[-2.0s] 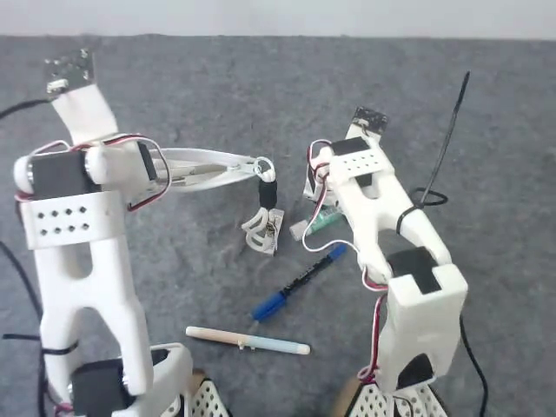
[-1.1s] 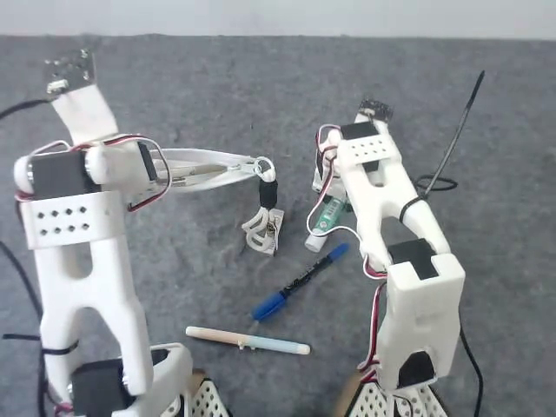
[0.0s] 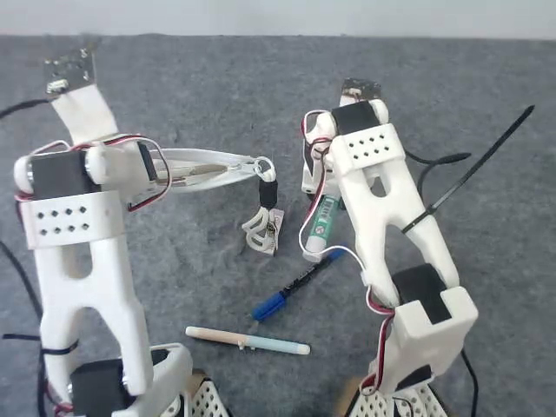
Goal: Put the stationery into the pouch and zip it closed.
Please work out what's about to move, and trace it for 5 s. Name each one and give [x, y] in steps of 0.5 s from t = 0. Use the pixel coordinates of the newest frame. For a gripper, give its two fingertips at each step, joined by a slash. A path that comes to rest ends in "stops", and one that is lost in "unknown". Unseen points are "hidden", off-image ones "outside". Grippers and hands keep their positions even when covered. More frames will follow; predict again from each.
green and white glue stick: [323, 222] [321, 231] [306, 231] [291, 230] [273, 214] [249, 175] [222, 149] [196, 148] [191, 157] [201, 169] [198, 175]
right gripper: [321, 195]/[340, 199] [316, 200]/[335, 202] [301, 199]/[321, 201] [286, 199]/[307, 199] [267, 184]/[289, 181] [241, 147]/[268, 137] [210, 125]/[239, 110] [178, 129]/[204, 111] [169, 143]/[191, 126] [180, 160]/[196, 142] [189, 175]/[222, 141]

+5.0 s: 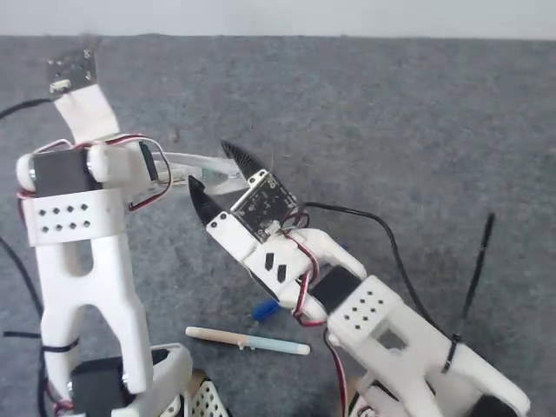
translucent white zip pouch: [187, 174] [187, 173] [170, 174] [148, 174] [143, 174] stops
green and white glue stick: [198, 175] [198, 174] [184, 175] [161, 174] [156, 174] stops
left gripper: [140, 184]/[140, 175] [140, 184]/[140, 175] [126, 186]/[126, 177] [105, 188]/[104, 179] stops
right gripper: [189, 175]/[222, 141] [197, 181]/[230, 147] [228, 180]/[238, 165] [252, 183]/[266, 175] [258, 199]/[276, 193] [259, 213]/[283, 209] [262, 217]/[288, 216] [264, 215]/[288, 216] [267, 215]/[285, 216] [269, 212]/[285, 213] [270, 208]/[287, 208]

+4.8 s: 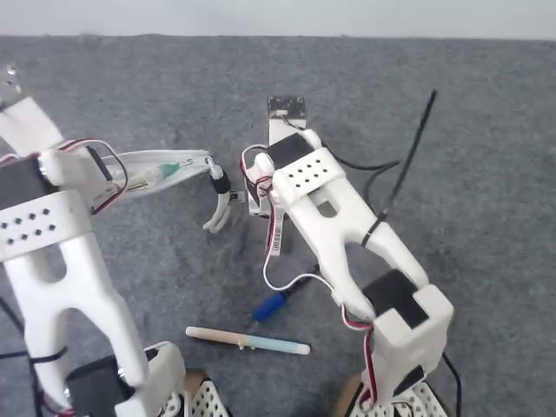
white eraser with barcode: [276, 229] [278, 228] [278, 234] [269, 235] [255, 223] [245, 195] [200, 176] [162, 168] [156, 166] [155, 175] [156, 176]
right gripper: [269, 209]/[286, 210] [270, 207]/[288, 207] [269, 210]/[287, 209] [258, 211]/[276, 208] [245, 198]/[265, 192] [240, 169]/[259, 162] [179, 170]/[199, 150] [143, 158]/[159, 142] [135, 156]/[153, 136] [136, 167]/[160, 134] [144, 175]/[167, 142]

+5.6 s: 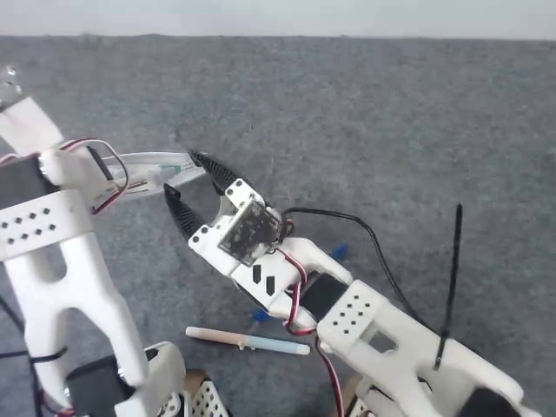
blue and black marker: [301, 281] [301, 281] [301, 281] [301, 281] [301, 281] [301, 280] [301, 279] [301, 278] [307, 275] [313, 273] [329, 281]
right gripper: [164, 184]/[189, 150] [202, 183]/[229, 163] [248, 222]/[276, 214] [282, 245]/[311, 241] [309, 253]/[338, 258] [320, 256]/[347, 265] [322, 256]/[346, 266] [327, 253]/[344, 263] [325, 243]/[343, 250] [324, 233]/[342, 237] [332, 238]/[348, 241]

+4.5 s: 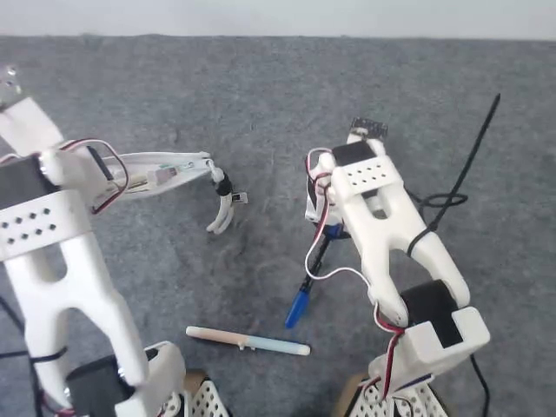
blue and black marker: [313, 273] [329, 281] [334, 278] [290, 245] [255, 199] [225, 167] [204, 129] [188, 142] [171, 158] [154, 186] [153, 185]
right gripper: [324, 233]/[342, 237] [332, 238]/[348, 241] [331, 228]/[347, 228] [282, 191]/[298, 189] [249, 145]/[268, 141] [223, 110]/[243, 107] [208, 74]/[233, 71] [184, 99]/[208, 93] [160, 134]/[180, 125] [137, 191]/[146, 178] [138, 188]/[147, 174]

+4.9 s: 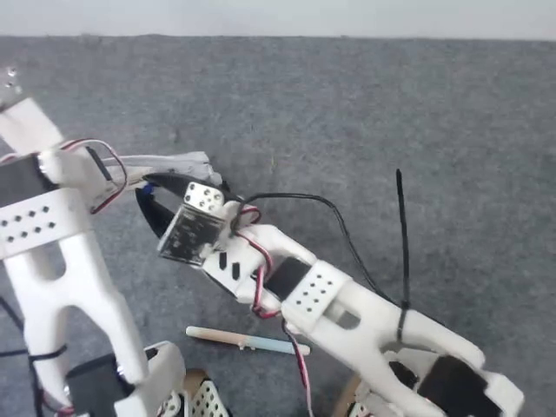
pastel pink and blue pen: [248, 341] [248, 341] [248, 341] [248, 341] [248, 341] [248, 341] [248, 341] [245, 341] [247, 336] [252, 325] [258, 313]
right gripper: [136, 189]/[144, 176] [147, 186]/[160, 164] [173, 181]/[199, 150] [193, 222]/[221, 194] [204, 274]/[227, 247] [213, 325]/[230, 299] [217, 346]/[230, 321] [217, 344]/[226, 327] [218, 336]/[224, 322] [223, 318]/[230, 307] [228, 301]/[237, 290]

